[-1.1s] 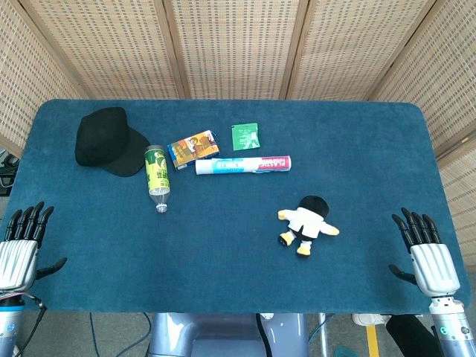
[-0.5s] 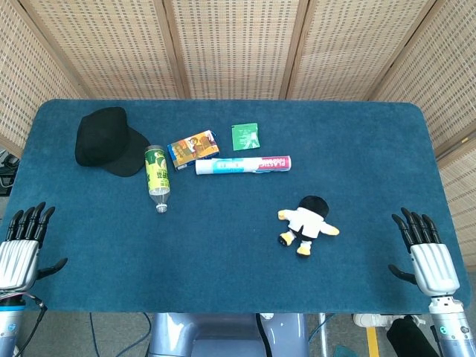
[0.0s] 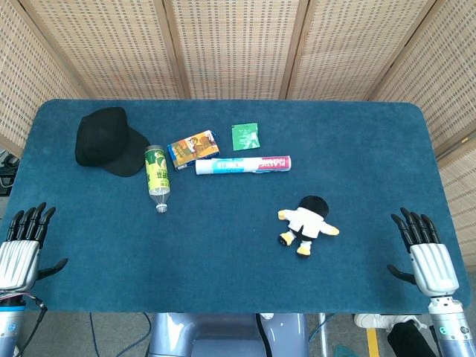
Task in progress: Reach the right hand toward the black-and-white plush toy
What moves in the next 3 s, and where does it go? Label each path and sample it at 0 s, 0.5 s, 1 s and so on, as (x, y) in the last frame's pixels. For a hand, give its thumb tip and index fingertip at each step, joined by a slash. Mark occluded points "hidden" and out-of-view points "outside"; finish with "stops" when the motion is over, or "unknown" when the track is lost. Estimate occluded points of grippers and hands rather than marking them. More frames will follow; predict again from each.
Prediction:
right robot hand: (388, 266)/(391, 215) (369, 260)/(368, 216) (345, 247)/(344, 211) (338, 242)/(339, 212) (338, 238)/(340, 216) (337, 236)/(339, 219) (336, 234)/(338, 223)

